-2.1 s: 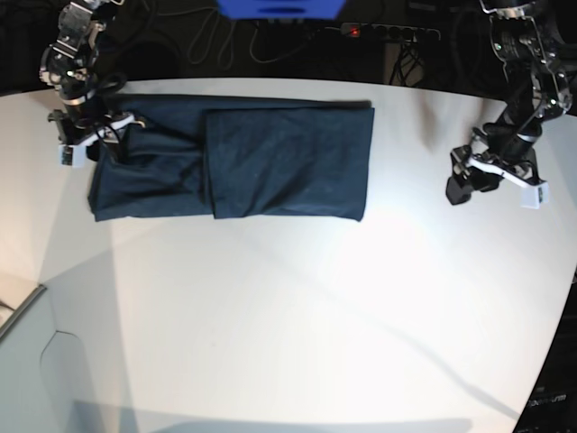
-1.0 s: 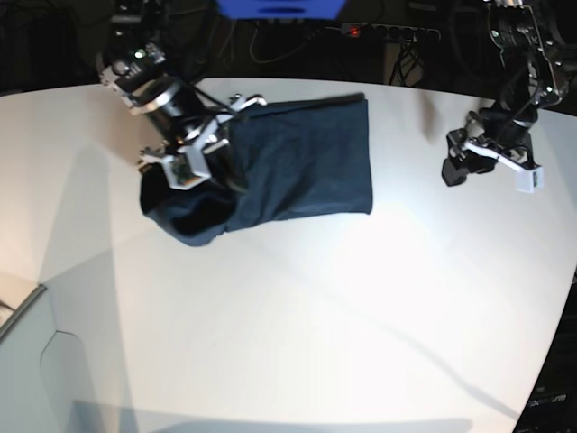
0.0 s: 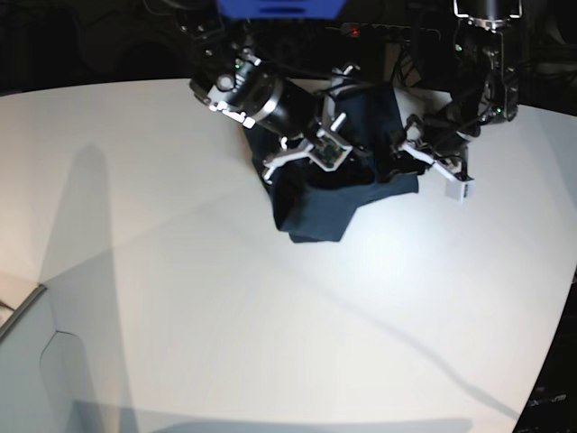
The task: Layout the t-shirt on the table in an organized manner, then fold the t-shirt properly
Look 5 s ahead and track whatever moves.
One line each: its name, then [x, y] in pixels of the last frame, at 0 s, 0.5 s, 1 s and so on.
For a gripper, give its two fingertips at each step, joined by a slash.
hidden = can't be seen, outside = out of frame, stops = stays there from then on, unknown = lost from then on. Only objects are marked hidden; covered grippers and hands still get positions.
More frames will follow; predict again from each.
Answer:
dark blue t-shirt: [332, 158] [350, 155] [359, 152] [360, 152] [362, 152] [364, 152] stops
robot's left gripper: [407, 169]/[381, 174] [436, 171]/[410, 177] [465, 163]/[441, 173] [511, 147]/[490, 162] [528, 145]/[509, 162] [545, 144]/[527, 162] [547, 133]/[529, 151] [545, 136]/[527, 154] [544, 130]/[525, 148] [510, 138]/[487, 153] [441, 175]/[413, 185]
robot's right gripper: [365, 154]/[362, 158] [409, 137]/[407, 141] [420, 127]/[418, 132] [421, 121]/[408, 149] [384, 154]/[359, 189] [405, 122]/[388, 157] [436, 131]/[422, 170] [418, 145]/[401, 183] [428, 152]/[416, 190] [389, 145]/[369, 184] [320, 170]/[293, 202]

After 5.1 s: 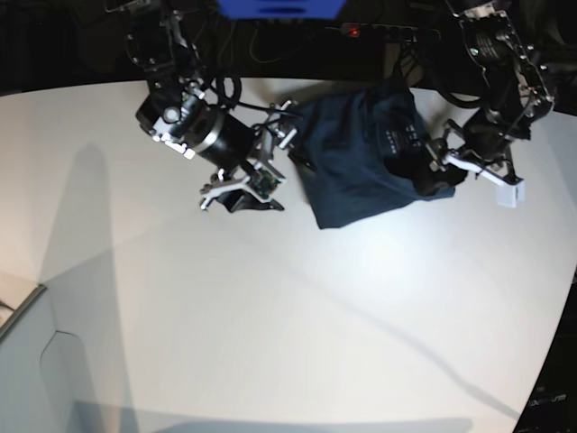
dark blue t-shirt: [367, 155] [369, 154] [364, 157] [360, 159] [331, 169] [286, 184] [229, 170] [208, 171] stops
robot's left gripper: [449, 175]/[424, 188] [470, 162]/[448, 176] [448, 137]/[422, 147] [419, 135]/[394, 146] [400, 154]/[396, 155] [331, 209]/[326, 206] [253, 210]/[251, 204] [208, 220]/[208, 214] [214, 257]/[211, 222] [302, 334]/[279, 302] [482, 262]/[450, 253]
robot's right gripper: [314, 171]/[287, 203] [310, 171]/[283, 203] [311, 173]/[284, 205] [305, 176]/[278, 207] [267, 198]/[237, 225] [187, 201]/[153, 218] [131, 183]/[97, 195] [110, 169]/[75, 176] [110, 172]/[75, 178] [131, 184]/[116, 187] [163, 162]/[159, 163]

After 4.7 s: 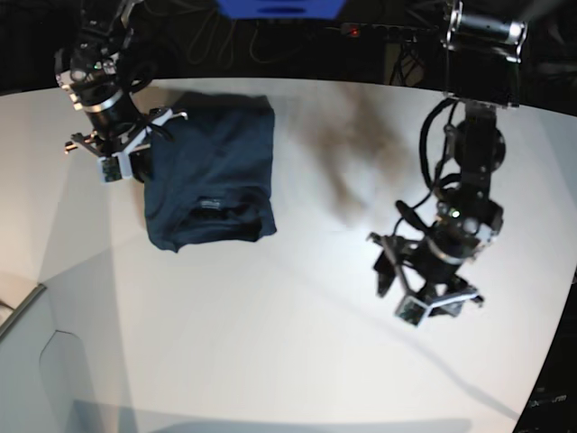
dark blue t-shirt: [209, 171] [208, 170] [208, 169] [207, 169] [207, 169] [207, 169] [207, 169] [206, 178] [201, 183] [201, 183] [202, 176]
robot's left gripper: [410, 314]/[379, 294] [482, 247]/[450, 238] [480, 227]/[449, 217] [486, 197]/[455, 189] [505, 187]/[474, 181] [505, 187]/[474, 182] [505, 187]/[474, 182] [505, 187]/[474, 181] [499, 185]/[468, 180] stops
robot's right gripper: [151, 179]/[146, 180] [170, 144]/[167, 145] [159, 195]/[155, 196] [276, 204]/[273, 207] [267, 223]/[264, 225] [236, 265]/[232, 266] [233, 252]/[229, 254] [215, 244]/[211, 245] [233, 248]/[229, 250] [270, 178]/[267, 180] [263, 134]/[260, 136]

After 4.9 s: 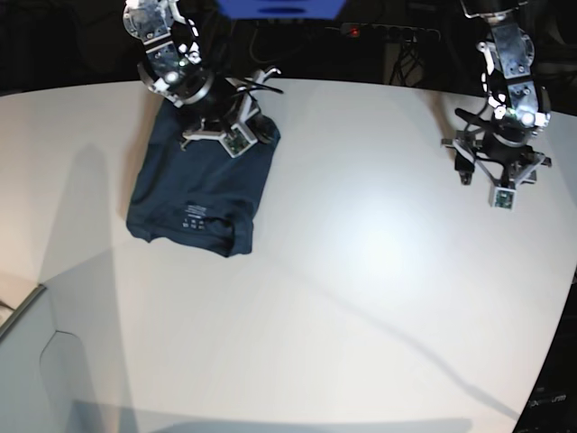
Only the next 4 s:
robot's left gripper: [499, 185]/[468, 180] [492, 170]/[461, 165] [488, 154]/[457, 149] [491, 154]/[460, 148] [463, 82]/[463, 82] [440, 20]/[439, 20] [400, 20]/[400, 20] [373, 21]/[373, 21] [369, 25]/[369, 25]
robot's right gripper: [267, 138]/[264, 140] [254, 116]/[251, 119] [235, 114]/[232, 116] [222, 135]/[218, 137] [182, 75]/[178, 76] [195, 6]/[192, 7] [214, 8]/[211, 8] [172, 10]/[169, 10] [154, 7]/[151, 7]

